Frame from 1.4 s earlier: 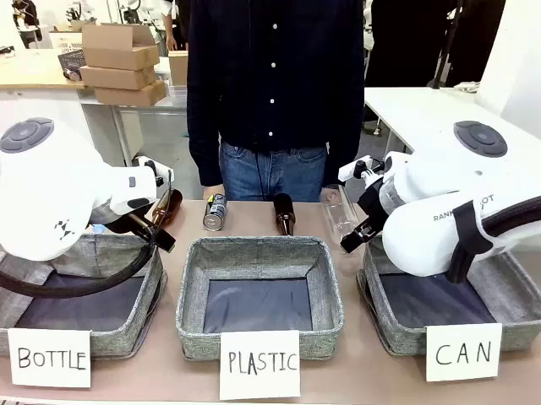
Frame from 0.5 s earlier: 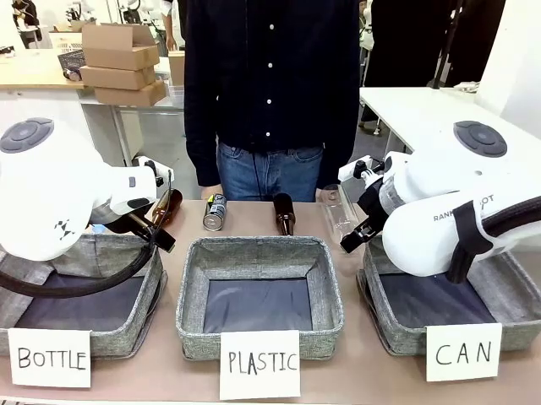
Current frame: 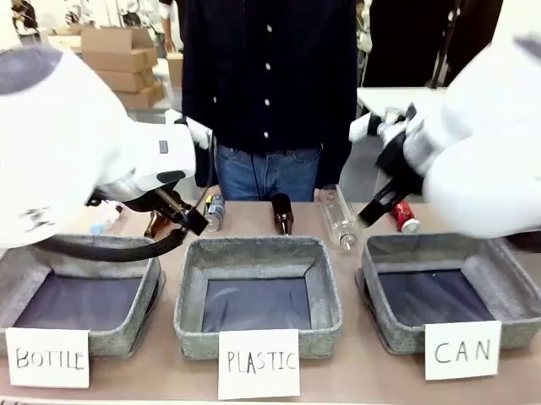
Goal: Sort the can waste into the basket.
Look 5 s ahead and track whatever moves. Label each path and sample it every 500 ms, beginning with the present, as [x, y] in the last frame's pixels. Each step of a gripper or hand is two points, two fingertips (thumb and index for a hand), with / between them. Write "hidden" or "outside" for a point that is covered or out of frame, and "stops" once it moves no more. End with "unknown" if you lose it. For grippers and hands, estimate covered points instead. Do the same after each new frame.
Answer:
brown glass bottle: [284, 213] [284, 213] [284, 213] [284, 213] [284, 213] [284, 213] [284, 213] [280, 198] [262, 122] [263, 28] [265, 10]
hand on the left: [216, 200]/[210, 208] outside outside outside outside [219, 200]/[211, 208] [217, 199]/[210, 208] [217, 199]/[209, 208] [216, 199]/[208, 208] [218, 198]/[210, 208] [238, 51]/[248, 74]
hand on the right: [314, 200]/[320, 208] [316, 200]/[322, 208] [317, 201]/[323, 208] [317, 201]/[323, 208] [316, 201]/[322, 208] [315, 201]/[321, 208] [294, 187]/[300, 198] [275, 176]/[293, 187] [254, 115]/[264, 111] [264, 21]/[263, 30] [270, 0]/[266, 7]
robot's left gripper: [199, 230]/[163, 204] [192, 254]/[149, 218] [199, 247]/[157, 214] [199, 247]/[158, 214] [182, 156]/[145, 143] [33, 79]/[45, 120] [25, 118]/[39, 158] [21, 106]/[34, 148] [23, 109]/[36, 150] [22, 109]/[35, 150] [13, 106]/[12, 140]
robot's right gripper: [393, 199]/[364, 223] [435, 194]/[406, 227] [420, 195]/[391, 226] [420, 195]/[392, 225] [423, 184]/[398, 201] [535, 154]/outside [518, 163]/[528, 138] [526, 163]/[538, 138] [524, 163]/[536, 138] [526, 164]/[537, 138] [528, 167]/[539, 141]

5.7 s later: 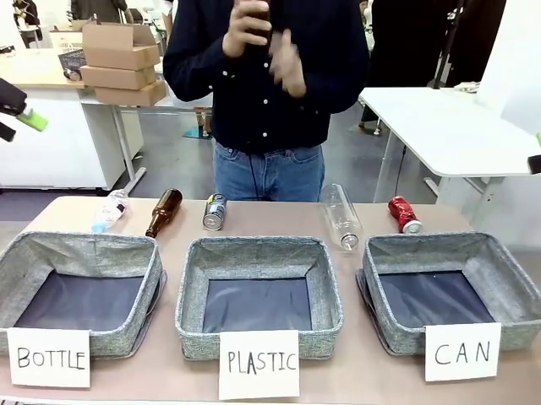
brown glass bottle: [257, 14] [201, 101] [139, 212] [91, 301] [96, 302] stops
large clear plastic bottle: [341, 217] [341, 217] [341, 217] [341, 217] [341, 217] [341, 217] [341, 217] [341, 217] [341, 217] [333, 169] [289, 34]
black Pepsi can: [215, 212] [215, 212] [215, 212] [215, 212] [215, 212] [215, 212] [215, 212] [215, 212] [215, 212] [215, 212] [232, 212]
hand on the left: [239, 0]/[269, 7] [196, 90]/[198, 92] [149, 202]/[120, 205] [133, 269]/[89, 273] [217, 183]/[210, 190] [202, 201]/[195, 209] [210, 200]/[202, 208] [217, 198]/[209, 207] [219, 197]/[211, 206] outside outside
hand on the right: [286, 31]/[275, 36] [287, 118]/[281, 136] [298, 161]/[297, 172] [305, 196]/[308, 201] [298, 200]/[304, 204] [298, 199]/[304, 203] [305, 200]/[311, 203] [311, 201]/[318, 203] [315, 201]/[345, 207] [309, 149]/[334, 150] [280, 33]/[294, 33]
robot's left gripper: [43, 128]/[14, 136] outside outside outside outside [1, 84]/outside [198, 124]/[170, 124] [227, 137]/[198, 141] [230, 144]/[202, 147] [239, 205]/[212, 208] [237, 219]/[209, 219]

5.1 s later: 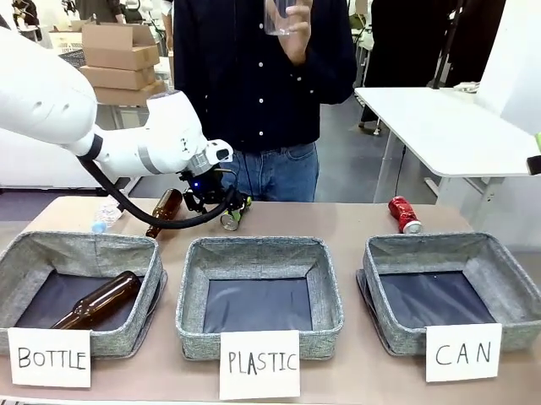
brown glass bottle: [165, 212] [165, 212] [165, 212] [165, 212] [165, 212] [165, 212] [165, 212] [165, 212] [165, 212] [170, 199] [183, 168]
large clear plastic bottle: [280, 7] [269, 131] [259, 254] [256, 301] stops
black Pepsi can: [235, 212] [234, 211] [233, 211] [237, 211] [241, 212] [241, 212] [241, 212] [239, 210] [238, 205] [234, 201] [226, 202]
hand on the left: outside outside outside [211, 200]/[204, 208] [207, 199]/[200, 208] [203, 199]/[196, 208] [205, 200]/[198, 208] [210, 199]/[203, 208] [214, 199]/[207, 208] [215, 186]/[209, 195] [218, 153]/[216, 164]
hand on the right: [275, 10]/[287, 9] [269, 128]/[288, 135] [264, 246]/[290, 262] [292, 227]/[308, 236] [301, 194]/[308, 197] [296, 201]/[302, 204] [296, 201]/[303, 205] [300, 201]/[307, 205] stops
robot's left gripper: [238, 220]/[210, 220] [247, 212]/[219, 212] [250, 209]/[222, 209] [246, 214]/[232, 214] [242, 209]/[234, 209] [245, 207]/[234, 207] [250, 218]/[229, 218] [246, 227]/[239, 227] [247, 225]/[239, 225] [232, 198]/[223, 198] [197, 227]/[193, 221]

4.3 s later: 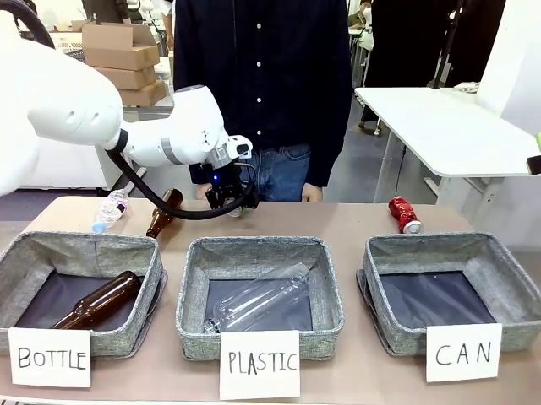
brown glass bottle: [165, 212] [178, 181] [191, 149] [204, 118] [217, 87] [230, 56] [243, 24] [245, 23] hidden [247, 24] [247, 24]
black Pepsi can: [237, 200] [229, 201] [221, 203] [213, 204] [206, 206] [198, 207] [190, 208] [318, 182] [431, 181] [454, 221] [452, 249]
hand on the left: [214, 199]/[206, 208] [217, 166]/[213, 177] [220, 133]/[220, 146] [224, 100]/[227, 115] [227, 67]/[233, 84] [230, 34]/[240, 53] [233, 1]/[247, 22] [233, 0]/[248, 20] outside [237, 0]/[252, 21] [238, 0]/[252, 21]
robot's left gripper: [244, 215]/[236, 215] [209, 196]/[202, 195] [192, 238]/[189, 231] [192, 238]/[189, 231] [192, 238]/[189, 231] [215, 252]/[213, 242] [192, 248]/[190, 240] [304, 226]/[302, 214] [425, 221]/[422, 208] [431, 256]/[428, 244] [448, 275]/[435, 239]
robot's right gripper: [528, 168]/[538, 142] [529, 168]/[538, 142] [529, 168]/[538, 142] [535, 174]/outside outside outside outside outside outside outside outside

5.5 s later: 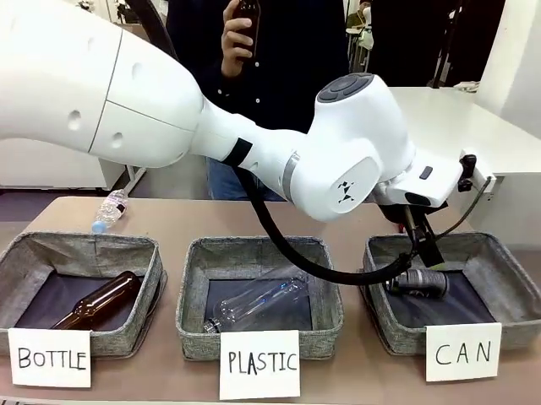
brown glass bottle: [246, 24] [245, 24] [243, 24] [242, 24] [238, 21] [192, 73] [64, 257] [68, 299] stops
small plastic bottle with blue cap: [111, 211] [111, 211] [111, 211] [111, 211] [111, 211] [111, 211] [111, 211] [111, 211] [111, 211] [111, 211] [130, 183]
hand on the left: [237, 0]/[251, 22] [237, 0]/[250, 22] [234, 2]/[249, 24] [232, 2]/[246, 23] [227, 0]/[242, 18] [183, 56]/[188, 78] [70, 244]/[40, 247] [94, 274]/[62, 283] [190, 214]/[179, 222] [207, 201]/[200, 209] [213, 173]/[205, 181]
robot's left gripper: [438, 265]/[424, 228] [395, 277]/[380, 245] [260, 240]/[247, 228] [93, 229]/[108, 251] [38, 207]/[72, 239] [55, 215]/[84, 245] stops
robot's right gripper: outside outside [515, 192]/[525, 166] [395, 194]/[406, 159] [375, 181]/[384, 138] [381, 182]/[390, 139] [387, 187]/[389, 150] [425, 180]/[390, 171] [451, 176]/[410, 171] [449, 182]/[412, 180] [420, 201]/[390, 196]

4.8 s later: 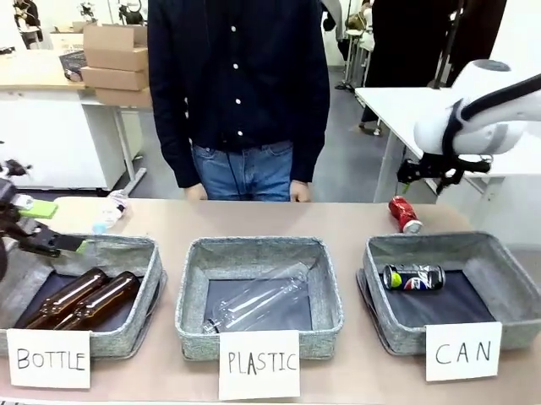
small plastic bottle with blue cap: [111, 211] [159, 141] [207, 71] [254, 1] [213, 170] [216, 302] [218, 298] stops
dented red can: [405, 215] [405, 215] [405, 215] [406, 215] [407, 215] [426, 175] [483, 218] [481, 238] [438, 293] [429, 306] [429, 306]
hand on the left: [205, 200]/[199, 208] [223, 133]/[215, 139] [241, 67]/[231, 69] [260, 0]/[248, 0] [232, 167]/[194, 181] [242, 268]/[220, 293] [227, 199]/[216, 208] [210, 196]/[203, 204] [201, 201]/[194, 209] [206, 202]/[199, 209] [214, 202]/[207, 209]
hand on the right: [292, 200]/[298, 203] [297, 201]/[304, 204] [302, 201]/[309, 205] [308, 202]/[314, 206] [311, 201]/[318, 205] [315, 201]/[321, 202] [308, 202]/[314, 205] [300, 200]/[307, 204] [297, 199]/[304, 203] [301, 200]/[308, 204] [306, 201]/[313, 205]
robot's right gripper: [431, 196]/[399, 192] [415, 213]/[386, 209] [402, 220]/[399, 220] [408, 220]/[395, 218] [409, 220]/[396, 219] [430, 180]/[415, 178] [490, 230]/[475, 230] [493, 224]/[460, 224] [494, 223]/[461, 222] [478, 217]/[449, 211] [453, 182]/[439, 151]

